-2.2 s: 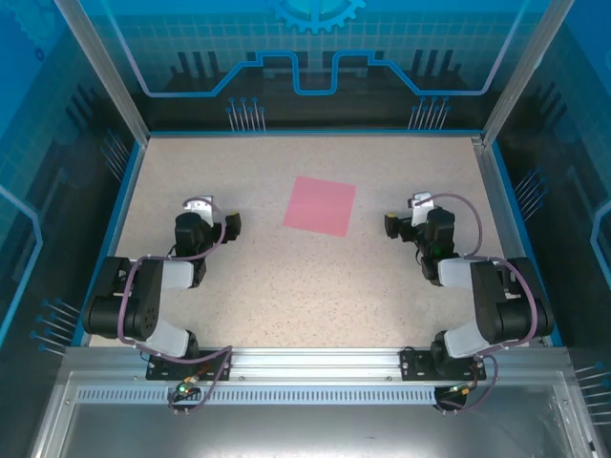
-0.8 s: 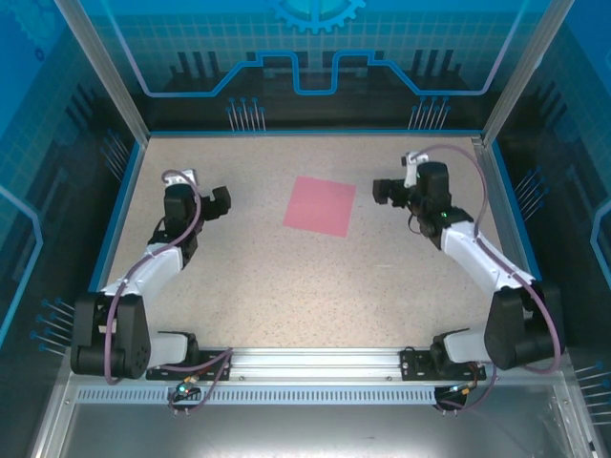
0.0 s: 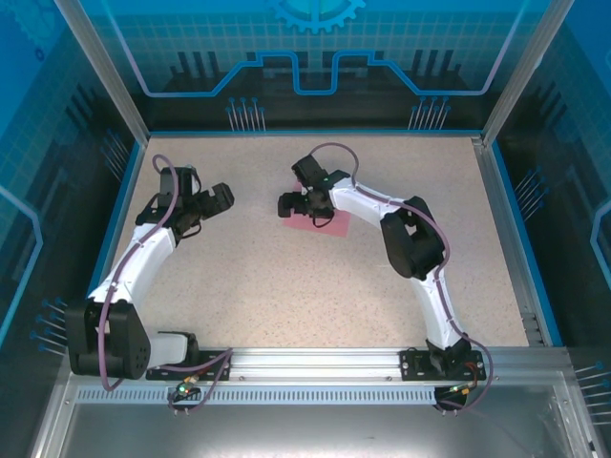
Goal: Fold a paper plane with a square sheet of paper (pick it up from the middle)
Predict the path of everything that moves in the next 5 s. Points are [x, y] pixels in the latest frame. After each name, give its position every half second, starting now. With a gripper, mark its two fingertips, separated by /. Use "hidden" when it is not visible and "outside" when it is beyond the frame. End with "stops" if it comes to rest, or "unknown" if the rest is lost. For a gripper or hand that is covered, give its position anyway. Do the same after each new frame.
pink square paper sheet: [320, 206] [329, 220] [346, 241] [363, 262] [363, 262] [363, 262] [362, 262] [362, 262] [351, 258] [337, 254] [330, 252]
robot's left gripper: [195, 209]/[225, 195] [198, 209]/[227, 195] [204, 211]/[232, 196] [213, 214]/[239, 198] [216, 216]/[242, 200] [216, 218]/[242, 201] [217, 220]/[243, 204] [217, 221]/[243, 205] [233, 234]/[256, 218] [275, 235]/[290, 225] [307, 242]/[313, 238]
robot's right gripper: [285, 213]/[314, 214] [303, 237]/[333, 238] [342, 279]/[375, 279] [345, 263]/[376, 257] [346, 265]/[377, 258] [346, 265]/[375, 259] [347, 265]/[374, 259] [350, 263]/[371, 259] [333, 242]/[341, 243] [323, 246]/[332, 248] [330, 248]/[342, 250]

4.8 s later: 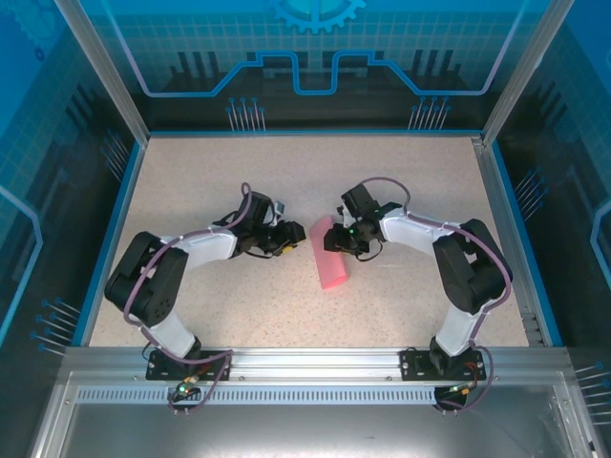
robot's left gripper: [296, 245]/[305, 238] [317, 237]/[319, 236] [321, 242]/[322, 242] [322, 246]/[322, 246] [322, 246]/[322, 246] [320, 244]/[326, 241] [315, 235]/[322, 231] [315, 236]/[321, 233] [318, 237]/[321, 235] [321, 238]/[323, 238] [321, 243]/[322, 243]

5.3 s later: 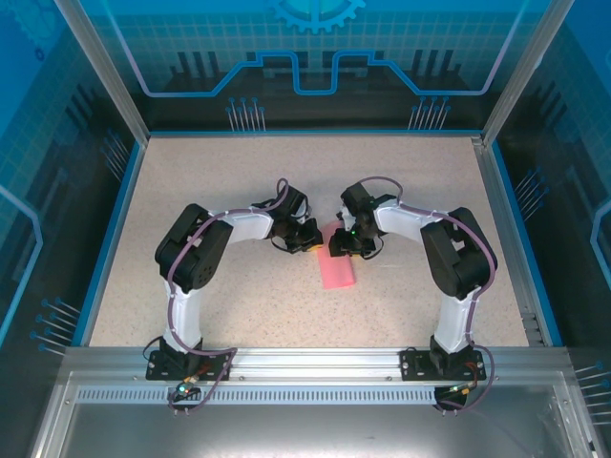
robot's right gripper: [334, 256]/[348, 256] [335, 247]/[354, 248] [326, 241]/[334, 242] [333, 247]/[338, 248] [337, 250]/[342, 251] [346, 243]/[350, 244] [333, 239]/[337, 240] [342, 229]/[346, 230] [329, 229]/[333, 230] [348, 217]/[352, 218] [340, 248]/[343, 249]

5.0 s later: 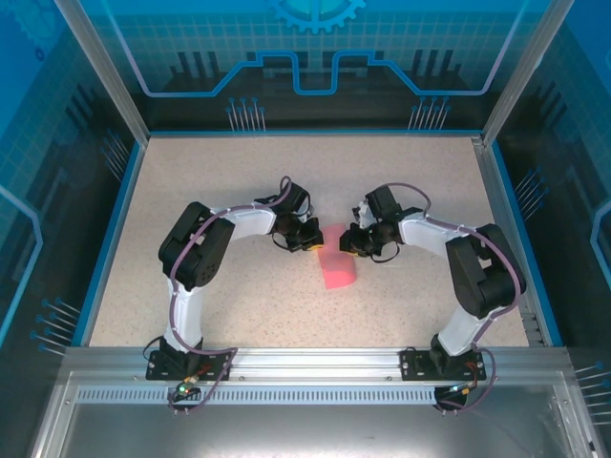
robot's left gripper: [320, 248]/[320, 247] [320, 248]/[320, 247] [320, 248]/[320, 248] [320, 248]/[321, 247] [320, 248]/[321, 247] [320, 248]/[321, 247] [322, 247]/[323, 247] [351, 247]/[353, 246] [351, 252]/[352, 252] [351, 248]/[352, 248] [346, 239]/[347, 239]
robot's right gripper: [340, 249]/[343, 251] [343, 265]/[346, 266] [349, 277]/[352, 278] [349, 257]/[352, 258] [339, 253]/[342, 254] [348, 270]/[351, 271] [352, 276]/[355, 277] stops

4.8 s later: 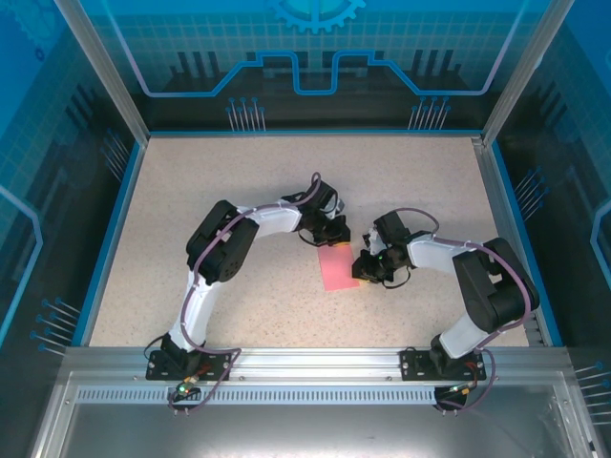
pink square paper sheet: [336, 258] [337, 255] [337, 254] [337, 253] [337, 253] [336, 253] [336, 253] [335, 253] [334, 254] [327, 261] [314, 268]
robot's left gripper: [347, 242]/[348, 242] [346, 238]/[347, 237] [344, 236]/[345, 235] [343, 235]/[343, 234] [342, 235]/[343, 234] [342, 234]/[343, 233] [346, 228]/[347, 228] [344, 232]/[345, 231] [336, 223]/[338, 223] [323, 210]/[328, 209] [262, 210]/[278, 202]
robot's right gripper: [354, 278]/[357, 278] [356, 279]/[359, 280] [343, 242]/[346, 243] [344, 249]/[347, 250] [356, 273]/[359, 274] [354, 254]/[357, 255] [347, 261]/[350, 262] [347, 262]/[350, 263] [348, 264]/[351, 264] [343, 273]/[346, 273] [310, 268]/[319, 268]

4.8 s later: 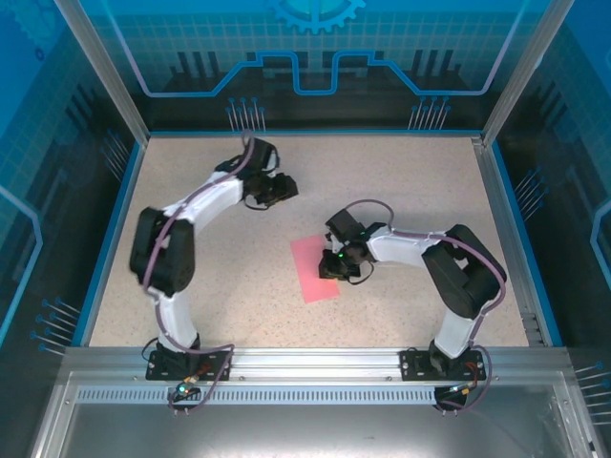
pink square paper sheet: [314, 268] [314, 268] [306, 262] stops
robot's left gripper: [284, 199]/[294, 194] [243, 243]/[264, 230] [239, 252]/[263, 234] [249, 260]/[272, 241] [265, 271]/[285, 253] [277, 279]/[298, 263] [279, 286]/[302, 271] [282, 285]/[306, 269] [278, 284]/[303, 270] [279, 285]/[305, 271] [282, 285]/[307, 273]
robot's right gripper: [323, 276]/[327, 277] [311, 280]/[322, 277] [301, 279]/[310, 278] [292, 261]/[302, 261] [301, 248]/[311, 248] stops

